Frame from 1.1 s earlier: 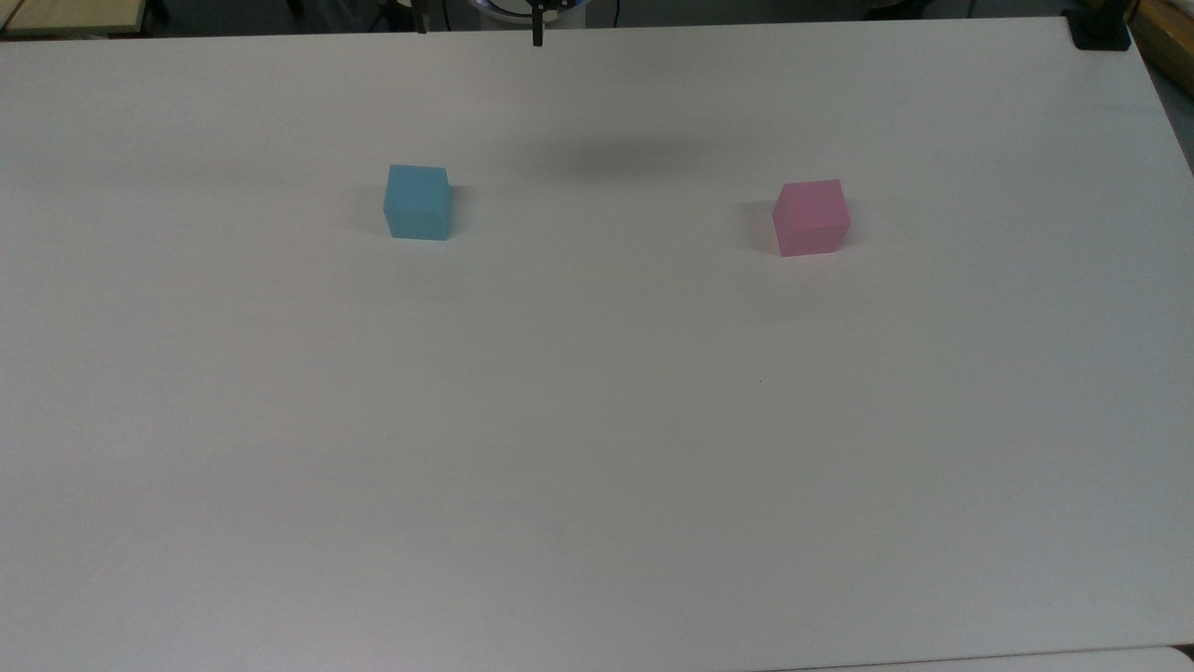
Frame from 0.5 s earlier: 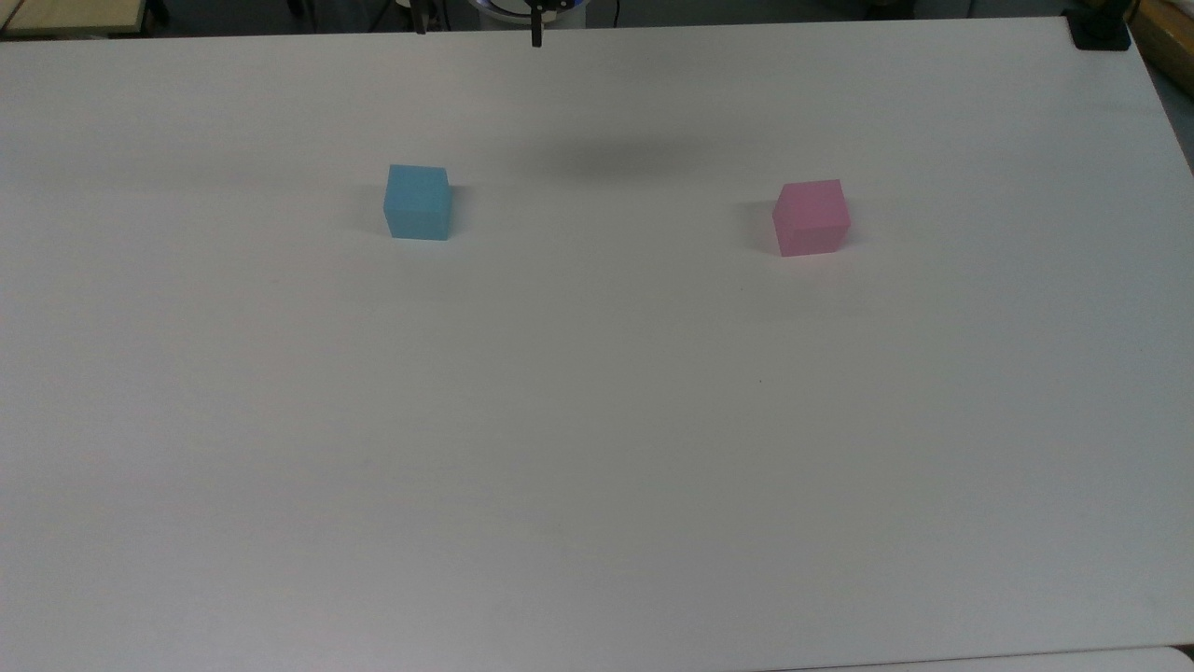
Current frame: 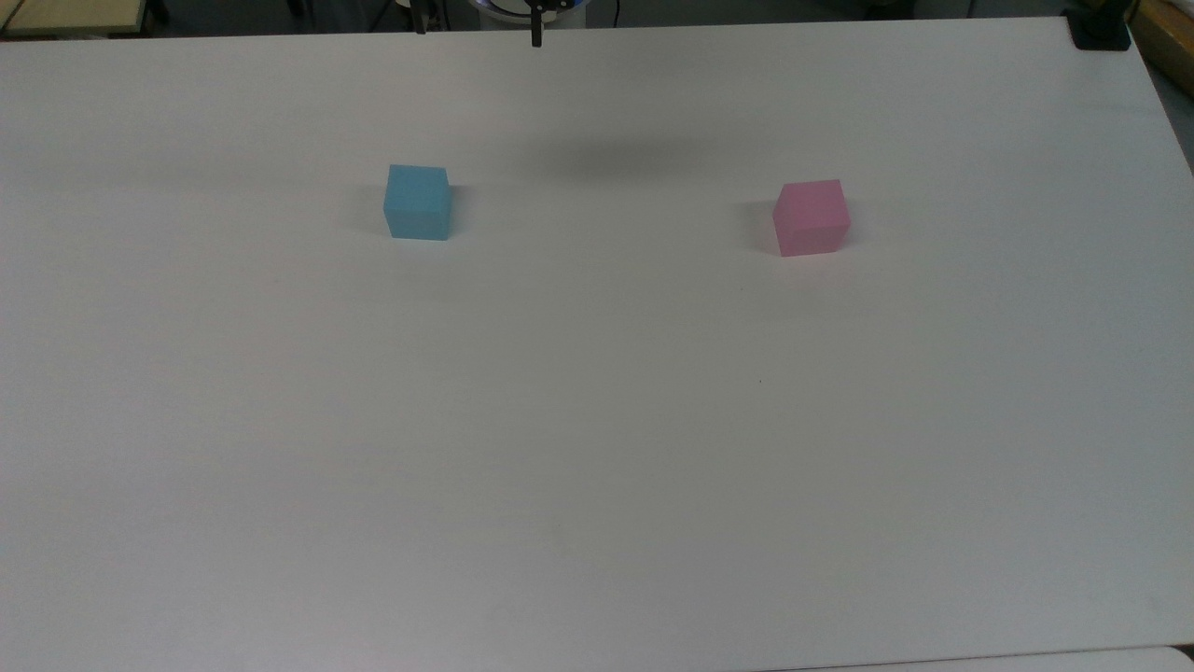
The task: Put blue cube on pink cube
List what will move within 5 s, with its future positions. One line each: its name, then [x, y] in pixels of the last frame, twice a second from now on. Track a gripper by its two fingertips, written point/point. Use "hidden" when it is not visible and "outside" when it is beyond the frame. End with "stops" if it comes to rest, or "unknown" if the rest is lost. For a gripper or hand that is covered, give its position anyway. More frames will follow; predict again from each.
blue cube: [418, 202] [418, 202] [418, 202] [418, 202] [418, 202] [418, 202] [418, 202] [418, 202] [416, 203] [408, 196] [387, 149]
gripper: [423, 31]/[527, 46] [423, 31]/[527, 46] [422, 31]/[527, 46] [398, 31]/[503, 44] [307, 10]/[410, 14] [334, 57]/[427, 60] [371, 148]/[452, 155] [374, 175]/[449, 188] [374, 196]/[445, 209] [385, 211]/[434, 220] [353, 137]/[408, 147]

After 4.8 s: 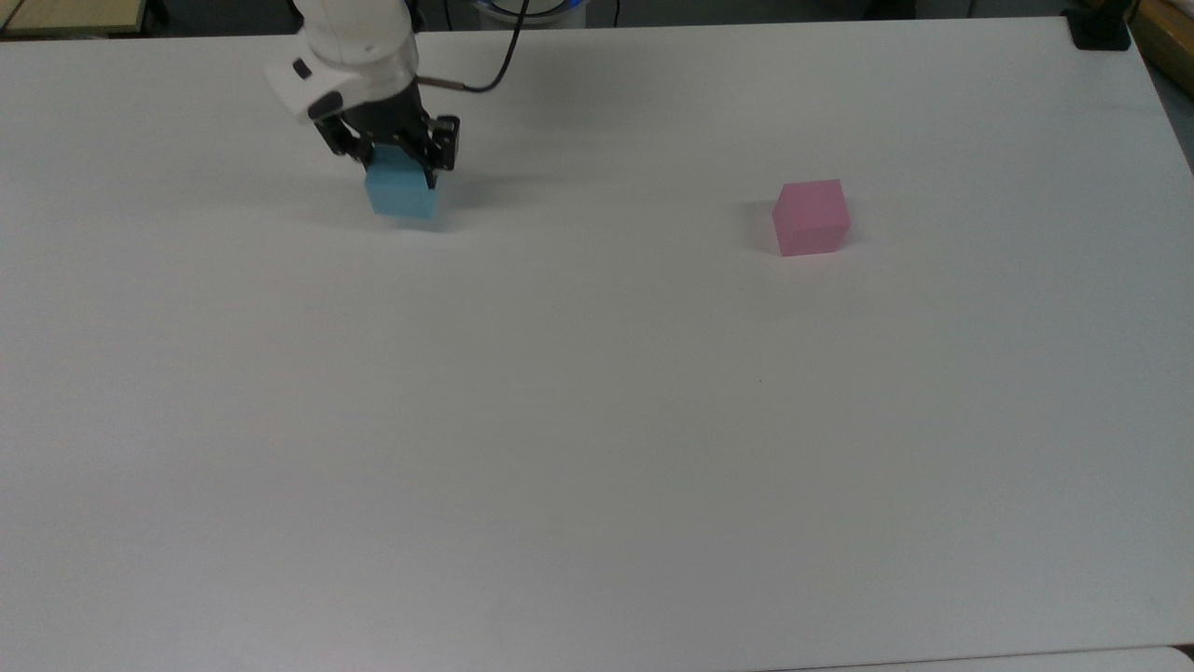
blue cube: [401, 179] [363, 96] [526, 83] [768, 92] [849, 106] [856, 153] [836, 184] [827, 190] stops
gripper: [374, 180]/[426, 189] [316, 74]/[379, 85] [468, 93]/[535, 99] [728, 108]/[792, 109] [816, 120]/[876, 119] [825, 177]/[882, 179] [803, 205]/[856, 207] [788, 203]/[867, 206] [799, 150]/[884, 154] [688, 11]/[791, 14] outside/[505, 1]

